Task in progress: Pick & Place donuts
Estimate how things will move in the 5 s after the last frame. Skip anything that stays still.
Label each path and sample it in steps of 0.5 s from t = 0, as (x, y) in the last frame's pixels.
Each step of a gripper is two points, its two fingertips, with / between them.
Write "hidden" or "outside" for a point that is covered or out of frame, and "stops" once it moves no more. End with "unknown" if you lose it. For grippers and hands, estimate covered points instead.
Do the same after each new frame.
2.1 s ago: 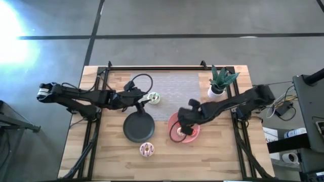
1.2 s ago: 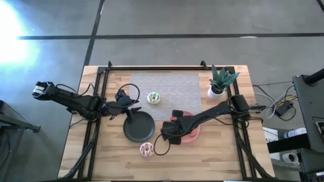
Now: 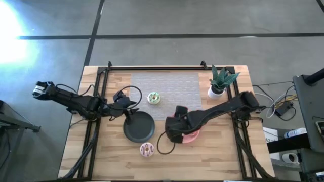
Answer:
white donut with purple stripes: (147, 150) (147, 150) (147, 150) (147, 150) (147, 150) (147, 150) (147, 150) (147, 150) (148, 149) (150, 144) (146, 130)
robot's left gripper: (136, 103)/(139, 108) (137, 103)/(139, 108) (137, 103)/(139, 108) (137, 103)/(139, 108) (137, 103)/(139, 108) (137, 104)/(139, 109) (136, 124)/(136, 129) (129, 125)/(128, 131) (129, 125)/(127, 130) (129, 125)/(127, 130) (126, 122)/(125, 127)
robot's right gripper: (172, 127)/(174, 120) (172, 112)/(175, 105) (172, 111)/(175, 104) (172, 111)/(175, 104) (167, 115)/(170, 108) (164, 121)/(168, 115) (155, 137)/(159, 132) (147, 146)/(151, 141) (150, 149)/(153, 145) (153, 139)/(153, 138) (146, 127)/(148, 125)

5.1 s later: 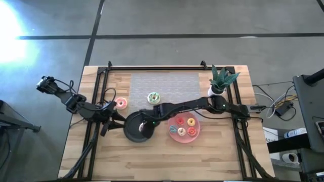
green striped donut: (154, 98) (154, 98) (154, 98) (154, 98) (148, 102) (138, 112) (137, 118) stops
robot's left gripper: (125, 120)/(124, 125) (124, 118)/(123, 123) (124, 118)/(123, 123) (124, 117)/(124, 122) (124, 117)/(124, 122) (120, 111)/(120, 116) (121, 112)/(120, 117) (122, 112)/(123, 116) (115, 97)/(119, 100) (115, 95)/(119, 97) (116, 100)/(120, 102)
robot's right gripper: (147, 128)/(149, 125) (148, 123)/(151, 117) (154, 98)/(159, 93) (154, 97)/(158, 93) (153, 98)/(153, 98) (137, 112)/(137, 112) (139, 117)/(142, 114) (139, 114)/(142, 109) (145, 103)/(148, 99) stops

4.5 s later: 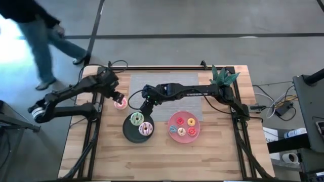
large pink donut: (120, 103) (121, 102) (122, 101) (123, 100) (129, 116) (133, 128) (133, 131) stops
robot's left gripper: (115, 95)/(119, 97) (116, 100)/(120, 102) (120, 101)/(122, 102) (124, 100)/(124, 101) (132, 121)/(132, 121) (132, 127)/(133, 127) (131, 127)/(133, 130) (132, 125)/(134, 129) (132, 124)/(133, 128) (133, 126)/(135, 130) (133, 127)/(134, 131)
robot's right gripper: (145, 104)/(148, 99) (145, 104)/(148, 99) (146, 103)/(149, 99) (148, 99)/(151, 94) (150, 99)/(153, 95) (151, 109)/(154, 105) (151, 112)/(155, 108) (152, 117)/(155, 112) (137, 126)/(138, 125) (135, 130)/(136, 129) (132, 133)/(133, 133)

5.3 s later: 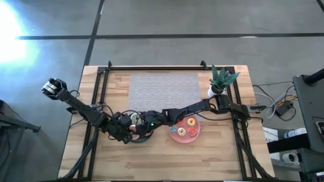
robot's left gripper: (132, 128)/(133, 131) (130, 126)/(133, 132) (129, 123)/(132, 131) (133, 124)/(132, 131) (130, 119)/(126, 127) (131, 111)/(128, 118) (131, 114)/(129, 120) (131, 112)/(130, 118) (128, 107)/(125, 113) (128, 106)/(127, 114) (129, 106)/(128, 114)
robot's right gripper: (135, 133)/(135, 133) (134, 133)/(135, 132) (134, 129)/(134, 128) (157, 116)/(157, 114) (184, 102)/(184, 101) (188, 107)/(188, 106) (192, 112)/(193, 111) (195, 114)/(195, 113) stops

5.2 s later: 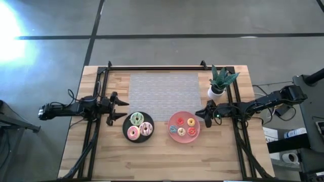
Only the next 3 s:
robot's right gripper: (195, 114)/(195, 113) (196, 116)/(196, 115) (205, 116)/(205, 115) stops

